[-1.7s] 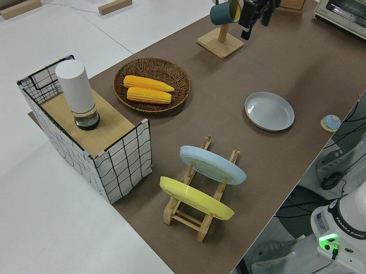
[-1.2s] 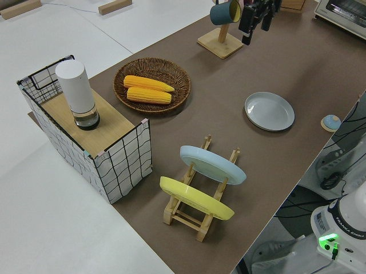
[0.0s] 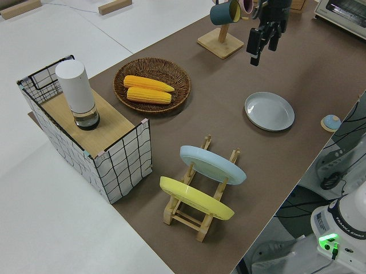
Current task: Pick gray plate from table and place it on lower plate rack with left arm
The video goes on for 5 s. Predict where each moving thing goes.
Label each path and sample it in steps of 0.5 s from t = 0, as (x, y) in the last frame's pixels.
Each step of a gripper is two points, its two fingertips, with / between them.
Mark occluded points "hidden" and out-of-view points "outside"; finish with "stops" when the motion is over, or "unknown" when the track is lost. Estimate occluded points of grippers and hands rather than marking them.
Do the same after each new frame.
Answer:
gray plate: (269, 111) (269, 111) (269, 111) (269, 111) (269, 111) (269, 111) (269, 111) (269, 111) (270, 110) (270, 103) (269, 88)
black robot gripper: (254, 64)/(272, 50) (253, 83)/(270, 68) (253, 102)/(268, 86) (252, 113)/(267, 97) (251, 122)/(266, 107) (251, 131)/(265, 116) (252, 134)/(265, 120) (255, 129)/(260, 124) (257, 125)/(259, 122) (257, 114)/(259, 111) (256, 96)/(258, 94)

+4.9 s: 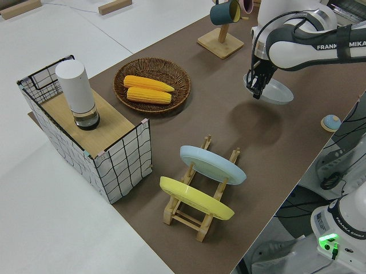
gray plate: (269, 89) (268, 86) (267, 83) (264, 84) (254, 103) (245, 115) (237, 127) (229, 139) (226, 140) stops
black robot gripper: (256, 98)/(259, 95) (255, 92)/(258, 89) (255, 85)/(257, 82) (252, 82)/(255, 79) (244, 93)/(247, 90) (236, 104)/(239, 101) (229, 115)/(232, 112) (221, 127)/(224, 123) (215, 130)/(223, 125) (220, 114)/(230, 110) (227, 95)/(239, 91)

